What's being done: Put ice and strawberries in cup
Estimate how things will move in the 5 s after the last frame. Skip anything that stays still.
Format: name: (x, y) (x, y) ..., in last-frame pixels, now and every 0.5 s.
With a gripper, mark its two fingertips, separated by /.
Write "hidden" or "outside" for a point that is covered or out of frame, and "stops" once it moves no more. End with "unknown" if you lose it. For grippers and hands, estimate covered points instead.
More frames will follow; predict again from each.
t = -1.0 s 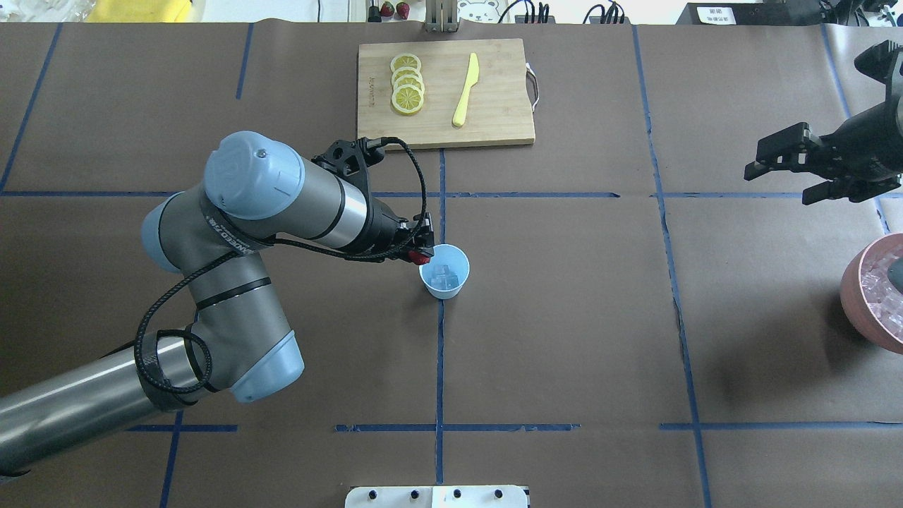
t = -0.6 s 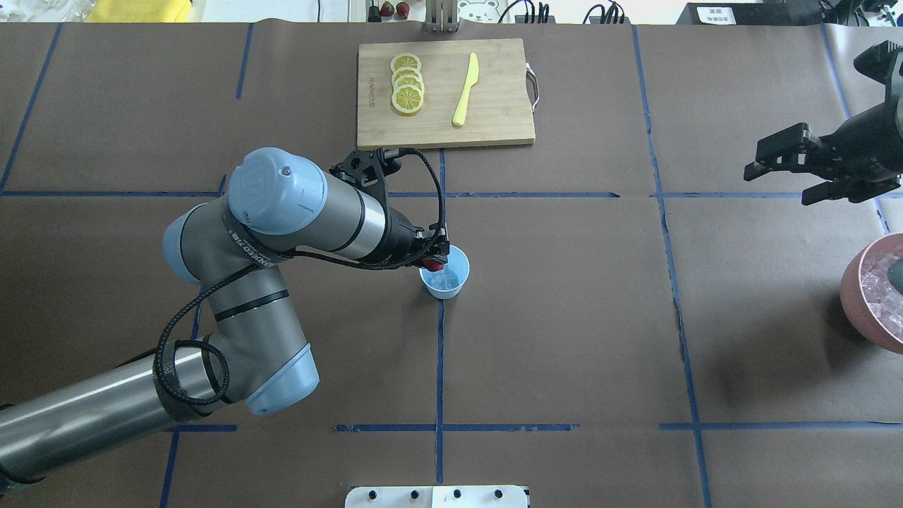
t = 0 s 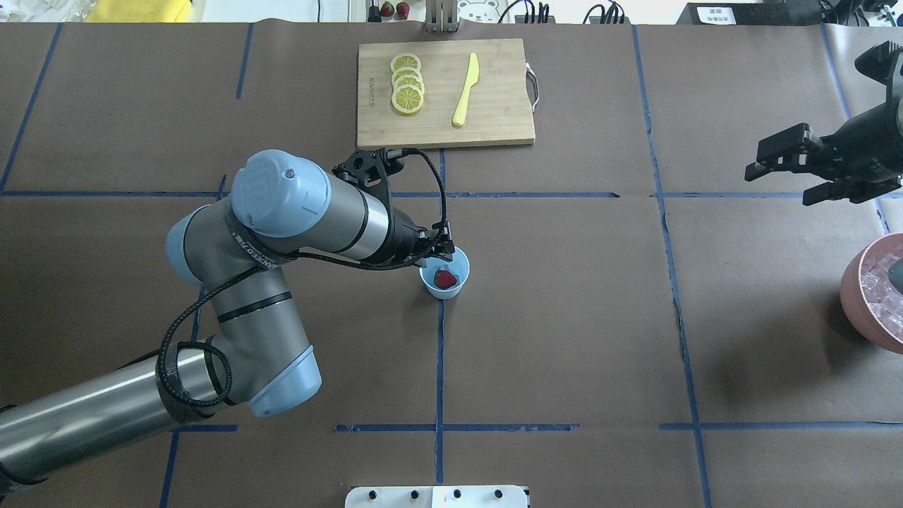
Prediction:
left gripper: (453, 258)/(422, 267) (438, 253)/(407, 263) (348, 229)/(317, 236) (169, 195)/(144, 198) (16, 174)/(0, 175) outside outside outside outside outside outside
right gripper: (746, 175)/(804, 199) (754, 172)/(812, 197) (804, 163)/(861, 184) (845, 157)/(902, 172) outside outside outside outside outside outside outside

